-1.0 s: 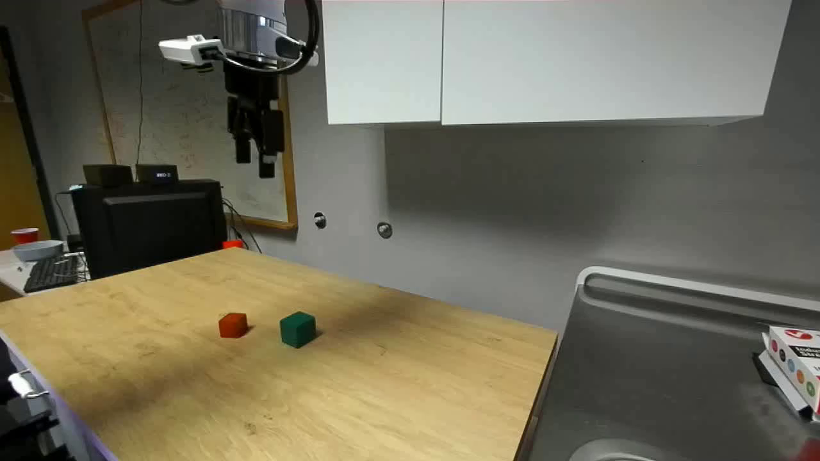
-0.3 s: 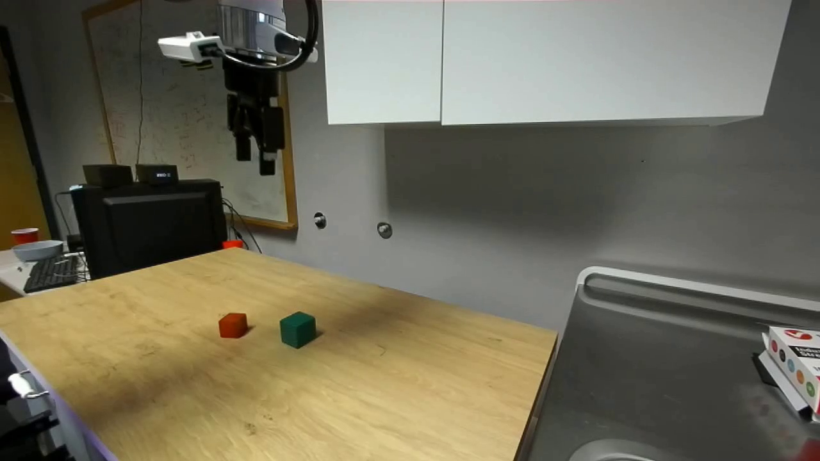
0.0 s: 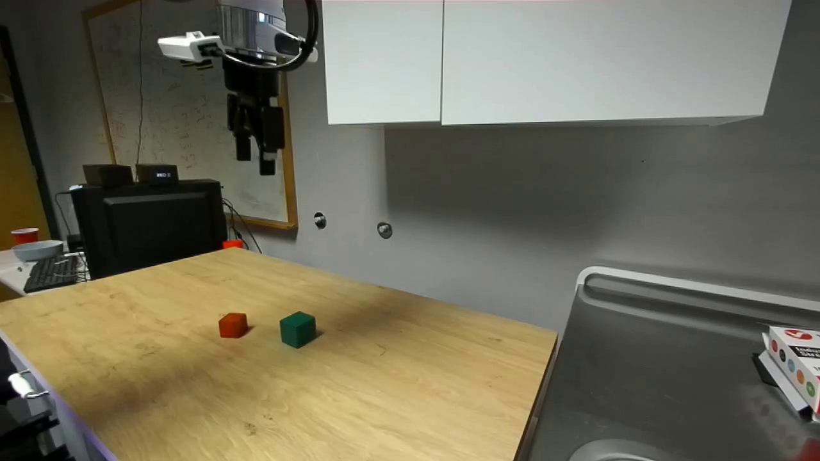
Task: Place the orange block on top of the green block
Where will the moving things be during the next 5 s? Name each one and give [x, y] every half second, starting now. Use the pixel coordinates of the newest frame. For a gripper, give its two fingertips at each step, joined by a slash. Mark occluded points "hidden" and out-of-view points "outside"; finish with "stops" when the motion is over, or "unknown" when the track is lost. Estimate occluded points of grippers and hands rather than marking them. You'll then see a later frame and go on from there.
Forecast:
orange block: [233, 325] [233, 325] [233, 325] [233, 325] [233, 325] [233, 325] [233, 325] [233, 325] [233, 325] [229, 328] [252, 308]
gripper: [266, 174]/[245, 161] [266, 174]/[245, 161] [267, 178]/[245, 165] [268, 197]/[248, 184] [265, 238]/[253, 223] [245, 262]/[248, 244] [237, 283]/[254, 268] [224, 305]/[249, 293] [213, 325]/[240, 317] [214, 336]/[228, 331] [244, 316]/[255, 312]

